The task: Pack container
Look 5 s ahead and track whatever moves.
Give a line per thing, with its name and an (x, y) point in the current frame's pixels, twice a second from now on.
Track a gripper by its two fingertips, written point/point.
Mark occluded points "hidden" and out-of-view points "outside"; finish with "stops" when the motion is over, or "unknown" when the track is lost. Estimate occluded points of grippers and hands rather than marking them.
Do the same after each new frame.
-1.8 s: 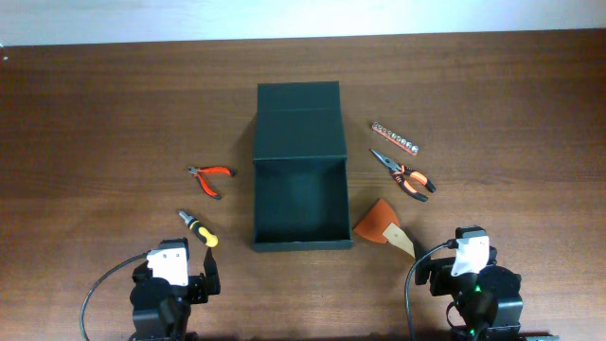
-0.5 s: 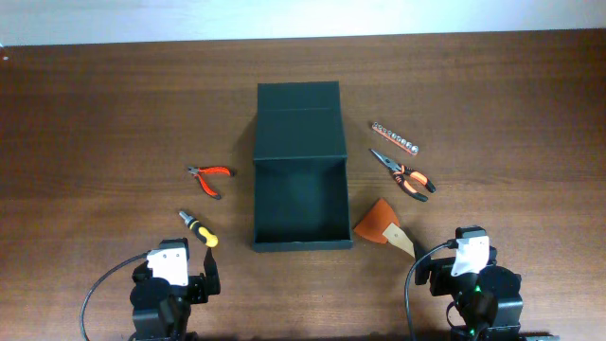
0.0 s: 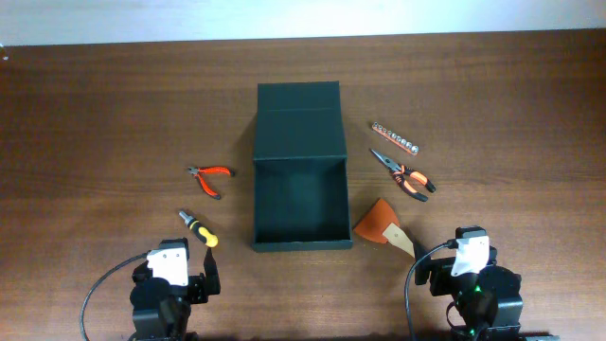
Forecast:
robot's right gripper: (416, 244)/(462, 237) (416, 243)/(462, 237) (424, 225)/(474, 216) (405, 232)/(448, 224) (399, 234)/(438, 226) (407, 235)/(445, 220) (396, 248)/(430, 229) (395, 246)/(428, 229) (391, 254)/(421, 235) (395, 248)/(412, 239) (399, 246)/(405, 243)

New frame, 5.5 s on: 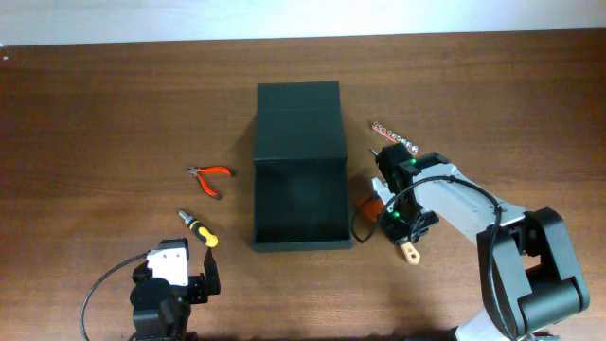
orange scraper with wooden handle: (385, 224) (381, 190) (366, 159) (307, 179) (299, 189) (297, 198) (298, 201) stops
robot's right gripper: (399, 242)/(403, 240) (393, 208)/(396, 207) (383, 181)/(385, 180) (330, 201)/(332, 199) (320, 207)/(321, 205) (317, 218)/(321, 214) (311, 222)/(326, 204) (386, 171)/(420, 144) (399, 185)/(428, 168) (393, 202)/(420, 186) (392, 204)/(416, 190)

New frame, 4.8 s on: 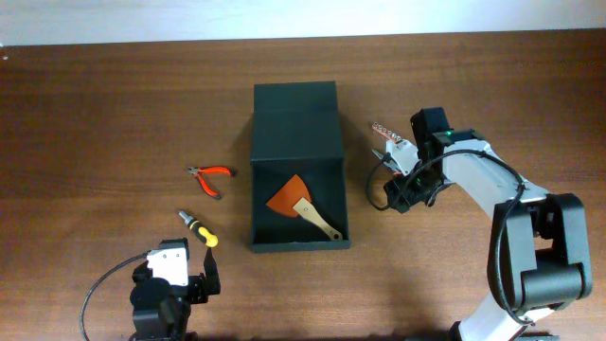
orange and black needle-nose pliers: (406, 176) (406, 176) (407, 175) (403, 163) (362, 165) (304, 194) (295, 211) (294, 224) stops
robot's right gripper: (391, 205)/(418, 189) (395, 205)/(413, 195) (403, 204)/(405, 203) (405, 187)/(405, 187) (353, 194)/(353, 194) (313, 217)/(313, 217) (313, 236)/(316, 230) (304, 227)/(313, 210) (383, 125)/(414, 99) (397, 130)/(426, 109) (394, 153)/(418, 133)

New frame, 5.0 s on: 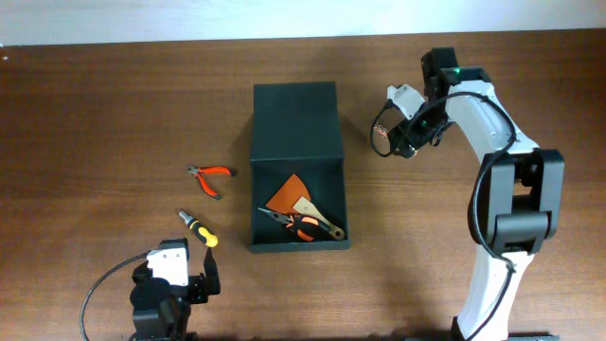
orange rail of metal sockets: (395, 138) (395, 140) (392, 143) (387, 144) (383, 145) (383, 147) (376, 128) (335, 163) (304, 205) (309, 207) (314, 208)
robot's right gripper: (394, 151)/(419, 132) (397, 158)/(412, 146) (401, 154)/(405, 152) (390, 158)/(395, 154) (390, 160)/(393, 157) (392, 160)/(393, 159) (385, 141)/(386, 140) (332, 183)/(332, 182) (320, 227)/(325, 218) (308, 226)/(324, 196) (354, 226)/(388, 179)

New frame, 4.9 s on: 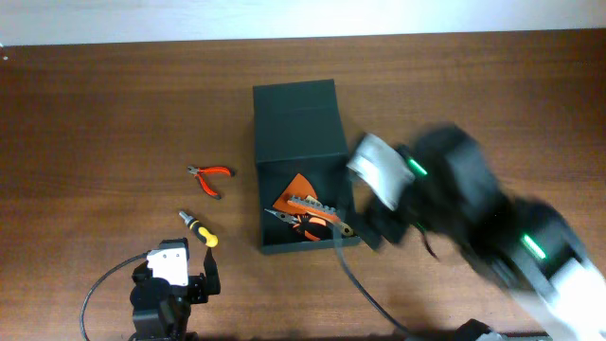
robot's left gripper: (156, 256)/(205, 250) (156, 256)/(205, 250) (156, 256)/(205, 250) (156, 256)/(205, 250) (159, 227)/(212, 224) (161, 221)/(202, 193) (182, 242)/(210, 207) (193, 261)/(216, 224) (207, 246)/(211, 238) (207, 244)/(212, 236) (203, 227)/(208, 219)
robot's right gripper: (340, 214)/(371, 167) (405, 286)/(447, 242) (408, 289)/(450, 247) stops

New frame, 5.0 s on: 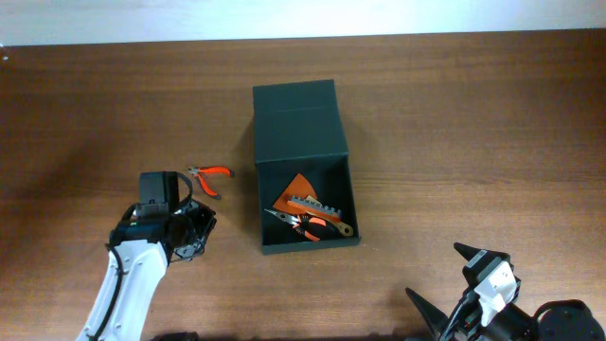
robot's left gripper: (203, 228)/(207, 219) (239, 187)/(246, 180) (307, 208)/(314, 201) (323, 222)/(328, 214) (322, 220)/(328, 210) (314, 211)/(328, 188) (207, 201)/(231, 155) (160, 190)/(189, 151) (182, 202)/(209, 169) (193, 202)/(212, 178) (197, 201)/(211, 183)

